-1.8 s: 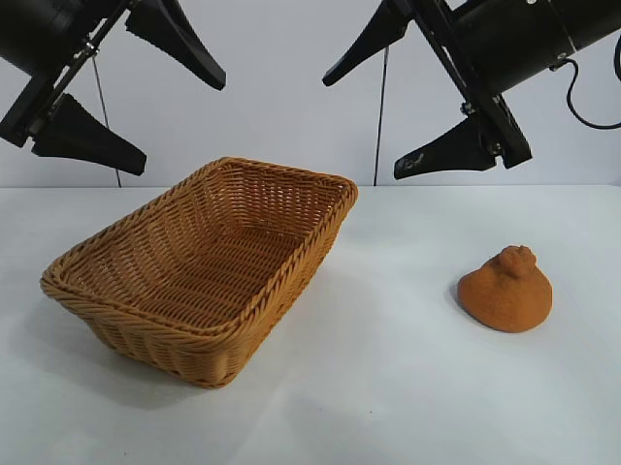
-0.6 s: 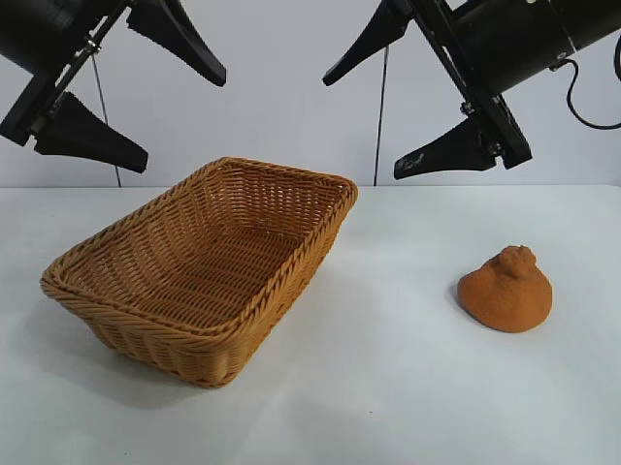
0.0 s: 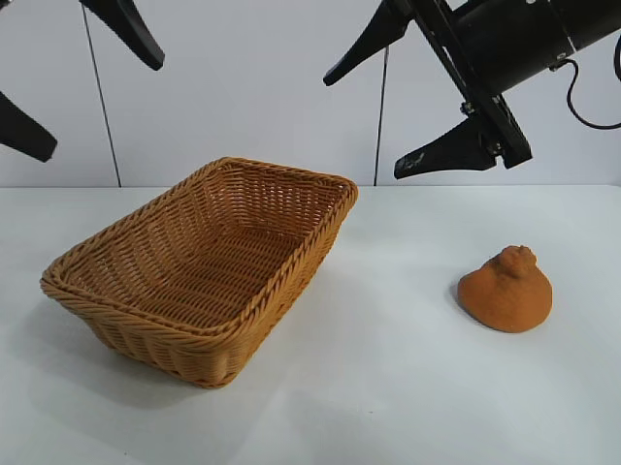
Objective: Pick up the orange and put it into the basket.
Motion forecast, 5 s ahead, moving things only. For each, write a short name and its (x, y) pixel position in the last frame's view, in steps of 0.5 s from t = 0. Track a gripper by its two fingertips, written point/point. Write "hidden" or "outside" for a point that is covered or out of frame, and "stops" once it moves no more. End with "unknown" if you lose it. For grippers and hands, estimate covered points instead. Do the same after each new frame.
brown wicker basket: (199, 271) (199, 271) (199, 271) (199, 271) (199, 271) (208, 270) (243, 274) (231, 241) (213, 212) (215, 236) (228, 262)
robot's left gripper: (70, 142)/(142, 87) (19, 162)/(112, 106) (53, 257)/(136, 202) (84, 315)/(159, 265) (100, 374)/(168, 321) (125, 368)/(173, 328) (142, 355)/(150, 348) (95, 284)/(103, 278) (69, 221)/(78, 218) (53, 234)/(63, 232) (87, 250)/(95, 248)

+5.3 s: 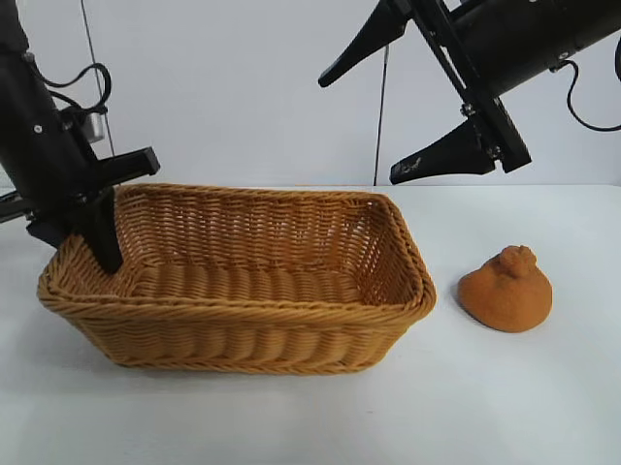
brown wicker basket: (237, 278) (241, 292) stops
robot's left gripper: (107, 279)/(115, 276) (110, 304)/(123, 300) (90, 269)/(140, 256) (13, 182)/(64, 180) outside outside outside stops
robot's right gripper: (336, 114)/(379, 172) (336, 114)/(379, 172) (336, 114)/(379, 172) (336, 115)/(379, 172) (338, 116)/(381, 172) (338, 115)/(382, 172) (338, 115)/(382, 172) (338, 116)/(381, 173) (337, 116)/(381, 173) (336, 117)/(380, 174) (347, 136)/(395, 189)

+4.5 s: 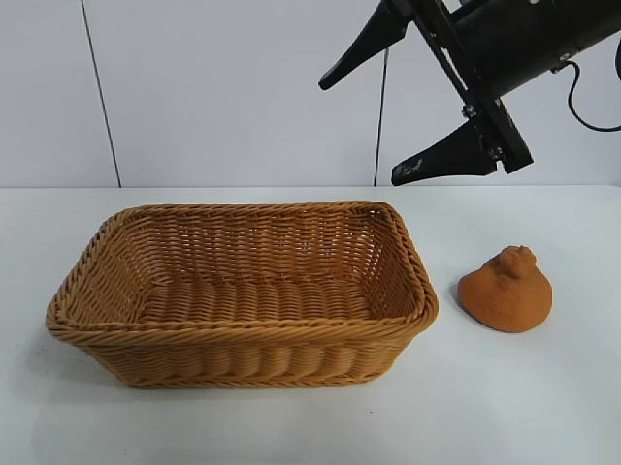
orange with knobby top: (506, 291) (506, 291) (506, 291) (506, 291) (506, 291) (506, 289) (507, 285) (513, 196) (456, 135) (293, 148) (242, 249)
robot's right gripper: (336, 117)/(380, 174) (345, 134)/(393, 187) (482, 162)/(551, 175) (527, 207)/(597, 213) (526, 227)/(589, 239) (497, 296)/(555, 309) (519, 308)/(523, 308) (526, 196)/(529, 197) (465, 137)/(468, 137) (294, 154)/(298, 155) (241, 255)/(245, 255)

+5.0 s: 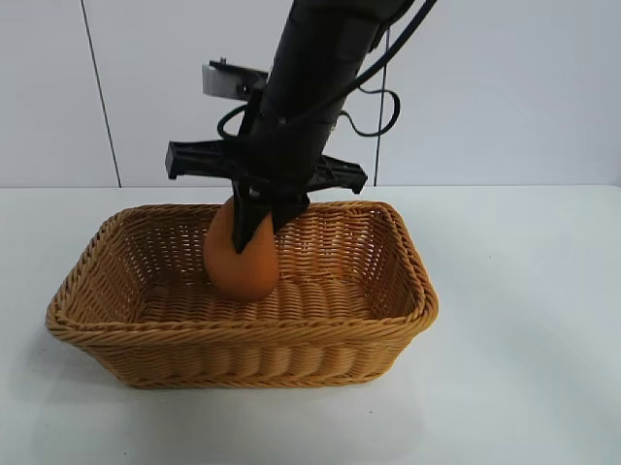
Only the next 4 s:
orange with knobby top: (242, 249) (250, 284) (259, 290) stops
robot's right gripper: (241, 255)/(245, 255) (233, 293)/(264, 291) (223, 221)/(284, 217) (289, 165)/(344, 162) (444, 143)/(497, 145) (493, 141)/(548, 145) (550, 190)/(617, 194) outside outside

